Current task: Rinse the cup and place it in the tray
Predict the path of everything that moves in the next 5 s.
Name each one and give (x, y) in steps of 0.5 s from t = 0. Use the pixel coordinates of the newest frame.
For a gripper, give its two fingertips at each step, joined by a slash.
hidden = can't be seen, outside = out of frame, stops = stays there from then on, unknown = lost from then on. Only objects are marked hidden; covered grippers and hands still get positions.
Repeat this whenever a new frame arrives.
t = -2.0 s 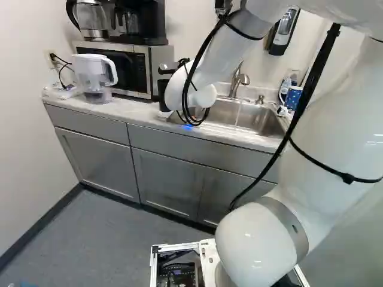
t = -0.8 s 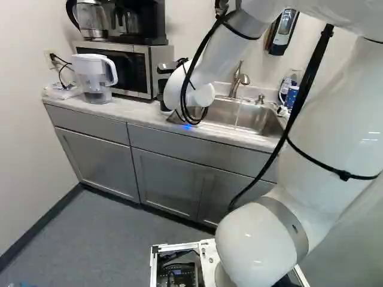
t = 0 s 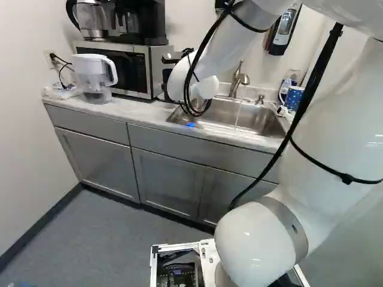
black cup: (171, 85) (178, 78) (187, 76) (197, 77) (205, 78) (210, 83) (215, 88) (218, 91) (220, 94) (222, 97) (224, 101)
robot gripper: (163, 87)/(179, 87) (170, 79)/(187, 80) (178, 77)/(195, 78) (188, 77)/(204, 79) (196, 79)/(213, 80) (201, 84)/(218, 85) (206, 88)/(223, 90) (210, 92)/(226, 93) (212, 95)/(228, 96) (214, 98)/(231, 99) (217, 102)/(233, 103)

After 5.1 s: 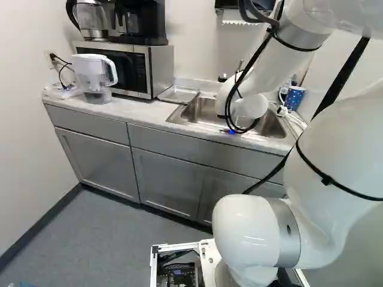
black cup: (225, 102) (229, 103) (233, 104) (238, 104) (241, 104) stops
robot gripper: (217, 103)/(233, 104) (221, 104)/(237, 105) (225, 105)/(242, 106) (229, 105)/(246, 106) (232, 105)/(249, 106) stops

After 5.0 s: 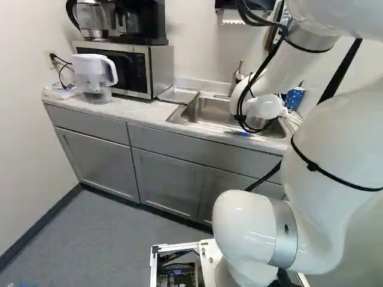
black cup: (242, 105) (242, 105) (242, 105) (242, 105) (242, 105) (242, 105) (238, 104) (233, 104) (228, 103) (222, 99) (216, 94)
robot gripper: (233, 105)/(250, 106) (233, 105)/(250, 106) (233, 105)/(250, 106) (233, 105)/(250, 106) (233, 105)/(250, 106) (233, 105)/(250, 106) (230, 104)/(246, 106) (225, 104)/(241, 105) (220, 104)/(236, 105) (214, 100)/(230, 101) (207, 95)/(224, 96)

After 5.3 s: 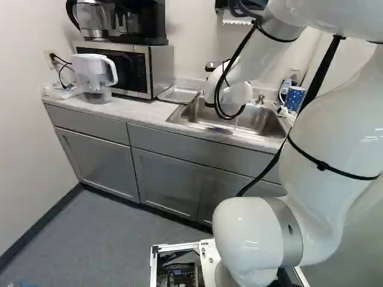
black cup: (212, 91) (213, 86) (214, 81) (214, 76) (216, 72) (217, 68) stops
robot gripper: (203, 92)/(220, 93) (204, 87)/(221, 88) (205, 81)/(222, 83) (206, 76)/(223, 78) (207, 72)/(224, 74) (208, 68)/(225, 69) (208, 66)/(225, 70) (210, 64)/(225, 71) (211, 61)/(224, 72) (213, 59)/(223, 73) (214, 58)/(221, 73)

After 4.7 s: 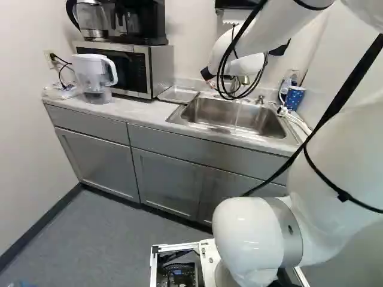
robot gripper: (213, 59)/(223, 73) (214, 58)/(220, 73) (216, 57)/(218, 74) (218, 58)/(216, 75) (218, 59)/(215, 75) (218, 59)/(215, 75) (218, 58)/(215, 75) (217, 58)/(216, 74) (216, 58)/(218, 74) (215, 58)/(220, 73) (213, 59)/(222, 73)

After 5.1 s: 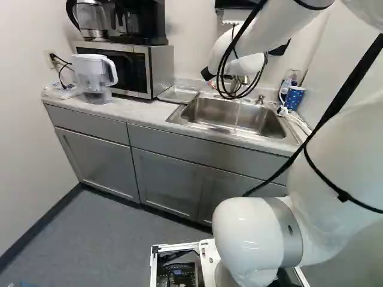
black cup: (218, 65) (218, 66) (218, 67) (217, 67) (215, 67) (210, 66) (201, 65) (192, 64) (186, 65) (183, 69) (182, 74)
robot gripper: (213, 59)/(223, 73) (211, 61)/(223, 72) (210, 63)/(224, 71) (208, 65)/(225, 70) (207, 66)/(224, 69) (201, 66)/(218, 68) (193, 65)/(209, 67) (185, 64)/(200, 66) (178, 64)/(194, 66) (176, 69)/(191, 70) (175, 74)/(190, 76)

